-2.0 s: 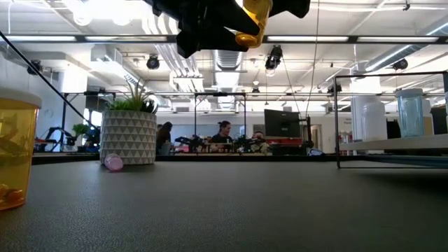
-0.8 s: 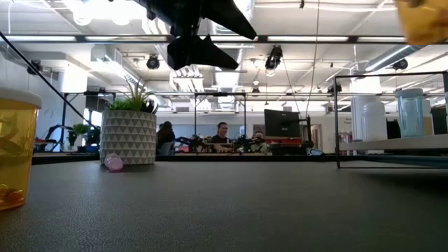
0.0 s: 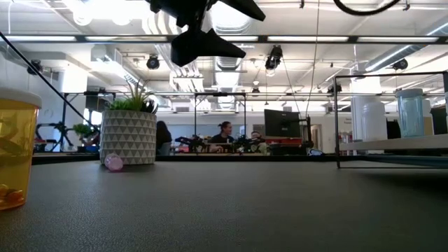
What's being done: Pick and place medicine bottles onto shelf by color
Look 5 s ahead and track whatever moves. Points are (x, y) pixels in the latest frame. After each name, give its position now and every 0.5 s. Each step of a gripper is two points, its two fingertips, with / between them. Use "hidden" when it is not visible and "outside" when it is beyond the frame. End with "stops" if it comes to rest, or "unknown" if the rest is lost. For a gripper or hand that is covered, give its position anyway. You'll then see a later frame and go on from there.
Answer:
small pink bottle: (113, 162) (113, 162) (113, 162) (113, 162) (113, 162) (122, 156) (162, 122) (203, 88) (227, 68) hidden hidden
left gripper: (246, 55)/(265, 18) (245, 57)/(265, 19) (244, 58)/(264, 20) (156, 101)/(168, 77) (88, 139)/(125, 139) (99, 155)/(139, 151) (148, 125)/(175, 118) (196, 96)/(211, 85) (225, 78)/(233, 66) outside outside

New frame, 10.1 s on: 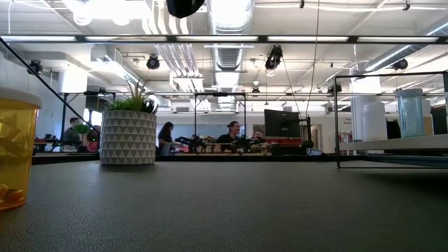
amber pill bottle with white cap: (8, 148) (8, 148) (8, 148) (8, 148) (8, 148) (8, 148) (8, 148) (8, 148) (8, 148) (12, 144) (113, 119)
left gripper: outside outside outside outside outside outside outside outside (0, 98)/(25, 89) (2, 129)/(10, 124) (99, 122)/(120, 114)

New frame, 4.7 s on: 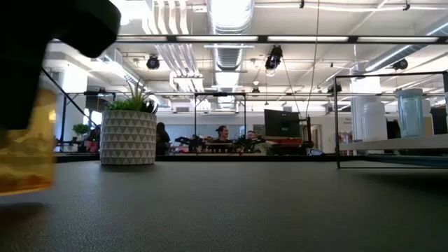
amber pill bottle with white cap: (20, 134) (176, 109) (209, 137) (221, 137) (221, 139) (211, 145) (209, 147) (208, 149) (209, 149) (215, 150) (216, 150)
left gripper: (7, 133)/(15, 129) (161, 115)/(190, 104) (198, 144)/(221, 137) (206, 141)/(232, 138) (206, 143)/(232, 140) (197, 148)/(222, 147) (195, 149)/(220, 149) (193, 150)/(219, 149) (193, 144)/(224, 140) (199, 117)/(231, 103) (165, 71)/(188, 50)

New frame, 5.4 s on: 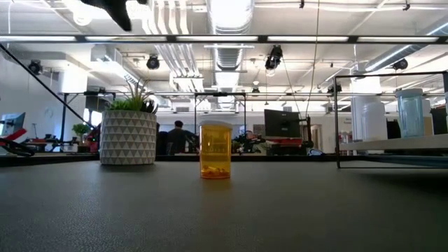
amber pill bottle with white cap: (216, 150) (216, 150) (216, 150) (216, 150) (216, 150) (216, 150) (217, 149) (204, 118) (249, 80) (319, 42) (398, 29)
left gripper: (129, 31)/(145, 4) (121, 19)/(137, 2) (113, 7)/(130, 0) (112, 10)/(128, 0) (112, 11)/(128, 0) (111, 11)/(128, 0) (112, 11)/(128, 0) (112, 11)/(128, 0) (112, 11)/(128, 0) (113, 11)/(128, 0) outside
right gripper: outside outside (202, 83)/(246, 106) (191, 109)/(233, 126) (190, 130)/(230, 140) (190, 138)/(230, 146) (196, 138)/(227, 144) (183, 104)/(213, 115) (226, 68)/(248, 83) (292, 29)/(311, 47) (339, 2)/(361, 21)

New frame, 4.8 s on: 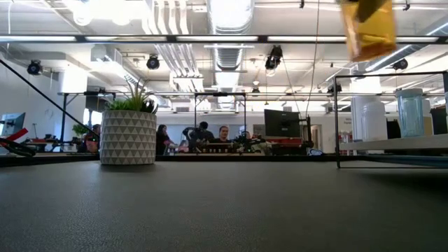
amber pill bottle with white cap: (368, 18) (444, 46) (447, 71) (447, 80) (447, 87) (447, 91) (447, 96) stops

